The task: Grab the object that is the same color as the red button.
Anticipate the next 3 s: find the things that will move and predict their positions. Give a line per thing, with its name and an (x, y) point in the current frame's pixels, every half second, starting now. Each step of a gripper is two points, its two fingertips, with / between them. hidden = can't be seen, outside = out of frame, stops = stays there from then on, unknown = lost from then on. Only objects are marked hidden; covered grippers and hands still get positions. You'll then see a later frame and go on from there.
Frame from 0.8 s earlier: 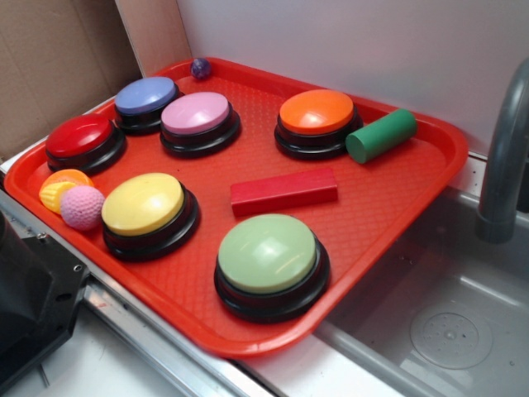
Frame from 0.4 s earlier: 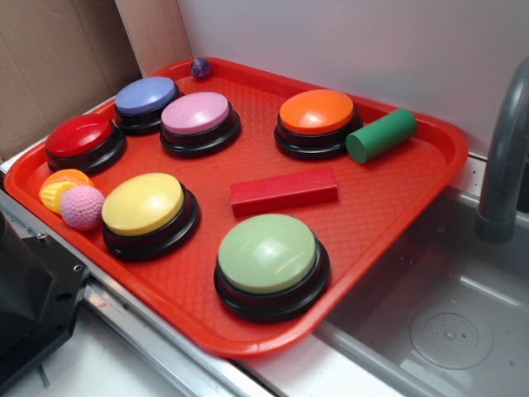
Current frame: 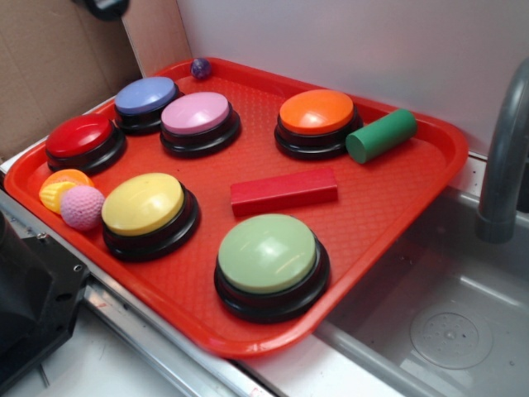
red rectangular block: (284, 192) (284, 192) (284, 192) (284, 192) (259, 164) (217, 113) (167, 45)
robot's right gripper: outside/(114, 13) (232, 65)/(258, 91) (293, 149)/(322, 183) (302, 186)/(332, 219) (284, 188)/(309, 214) (236, 103)/(267, 120) (151, 20)/(185, 25)

